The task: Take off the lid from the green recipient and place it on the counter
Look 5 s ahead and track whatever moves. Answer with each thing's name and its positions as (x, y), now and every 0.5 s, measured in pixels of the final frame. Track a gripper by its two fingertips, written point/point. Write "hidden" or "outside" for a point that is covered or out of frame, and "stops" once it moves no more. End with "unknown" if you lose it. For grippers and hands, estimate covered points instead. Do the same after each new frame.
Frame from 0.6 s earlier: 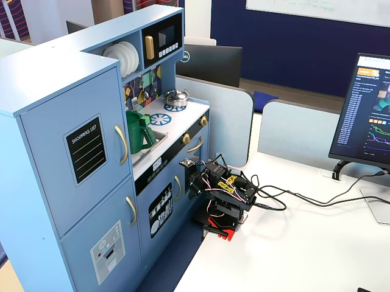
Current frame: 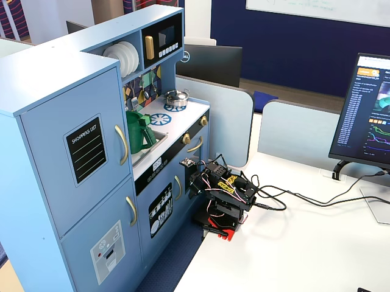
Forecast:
green lid: (134, 119) (134, 119) (134, 119) (134, 119) (134, 119) (134, 119) (134, 119) (134, 118) (137, 112) (154, 99) (167, 116)
black robot gripper: (190, 198)/(192, 197) (169, 162)/(176, 156) (148, 125)/(159, 114) (143, 127)/(155, 115) (141, 127)/(152, 116) (139, 127)/(150, 116) (137, 127)/(148, 117) (139, 124)/(147, 118) (142, 118)/(149, 111) (161, 106)/(168, 100) (174, 121)/(180, 117)

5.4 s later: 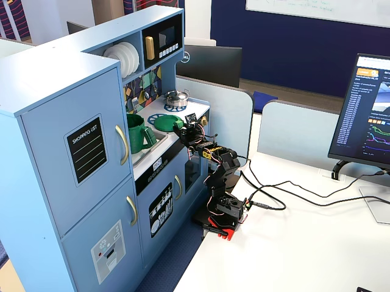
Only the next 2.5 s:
black robot gripper: (174, 127)/(180, 123) (168, 126)/(182, 120) (163, 111)/(180, 106) (182, 153)/(185, 151) (184, 178)/(187, 176) (186, 203)/(188, 201)

